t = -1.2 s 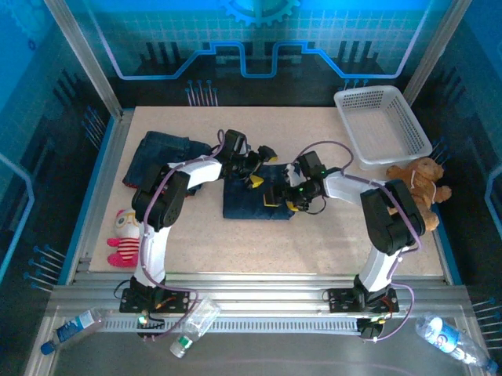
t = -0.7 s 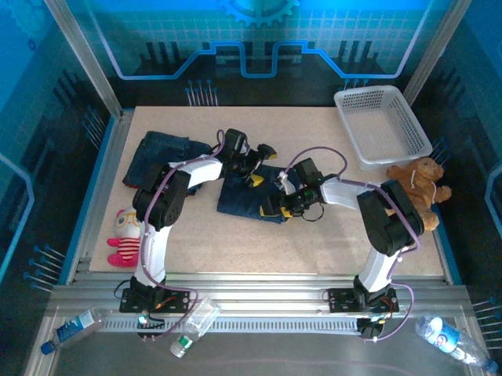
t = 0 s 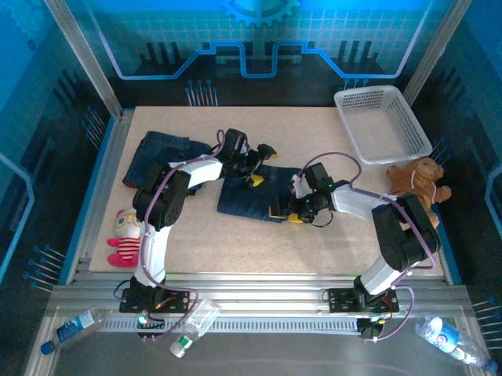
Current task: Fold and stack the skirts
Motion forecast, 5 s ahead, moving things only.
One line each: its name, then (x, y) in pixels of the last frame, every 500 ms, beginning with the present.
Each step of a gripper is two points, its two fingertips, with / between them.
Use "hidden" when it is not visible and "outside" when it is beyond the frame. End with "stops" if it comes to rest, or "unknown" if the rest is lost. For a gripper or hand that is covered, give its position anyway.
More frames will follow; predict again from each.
folded denim skirt: (256, 193) (254, 192) (251, 191) (251, 192) (253, 194) (256, 195) (258, 195) (260, 194) (250, 188) (222, 177) (202, 162)
robot's left gripper: (262, 179)/(274, 159) (261, 178)/(274, 158) (261, 178)/(273, 158) (260, 178)/(272, 158) (252, 185)/(264, 164) (210, 199)/(231, 187) (221, 201)/(231, 197) (231, 195)/(232, 195) (216, 183)/(217, 184) (201, 159)/(202, 160) (194, 138)/(196, 138)
robot's right gripper: (271, 214)/(288, 219) (256, 212)/(273, 216) (259, 221)/(267, 221) (256, 217)/(259, 217) (280, 218)/(281, 218) (283, 219)/(283, 219) (283, 220)/(284, 220) (284, 221)/(284, 221) (282, 209)/(301, 214) (303, 179)/(327, 189) (304, 176)/(328, 188)

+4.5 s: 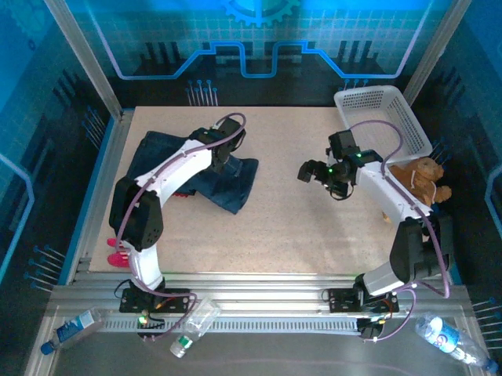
folded denim skirt: (222, 177) (202, 162) (181, 146) (174, 148) (171, 153) (167, 158) (167, 158) (167, 158) (169, 156) (174, 151) (176, 149)
folded dark denim skirt: (167, 163) (167, 163) (167, 163) (167, 163) (167, 163) (167, 163) (167, 163) (167, 163) (169, 160) (173, 155) (176, 152)
red dotted skirt: (164, 168) (164, 168) (164, 168) (164, 168) (164, 168) (164, 168) (164, 168) (164, 168) (166, 166) (170, 160) (173, 157)
robot's left gripper: (201, 159)/(202, 160) (195, 138)/(196, 139) (163, 127)/(164, 128) (148, 145)/(149, 145) (136, 153)/(137, 153) (108, 165)/(130, 150) (102, 179)/(124, 156) (124, 212)/(145, 193) (149, 188)/(173, 180) (159, 179)/(183, 176) (161, 177)/(186, 175)
robot's right gripper: (303, 179)/(327, 189) (304, 176)/(328, 188) (305, 174)/(328, 187) (303, 176)/(326, 189) (303, 176)/(326, 189) (304, 176)/(327, 189) (326, 164)/(355, 169) (327, 188)/(354, 186) (321, 180)/(346, 175) stops

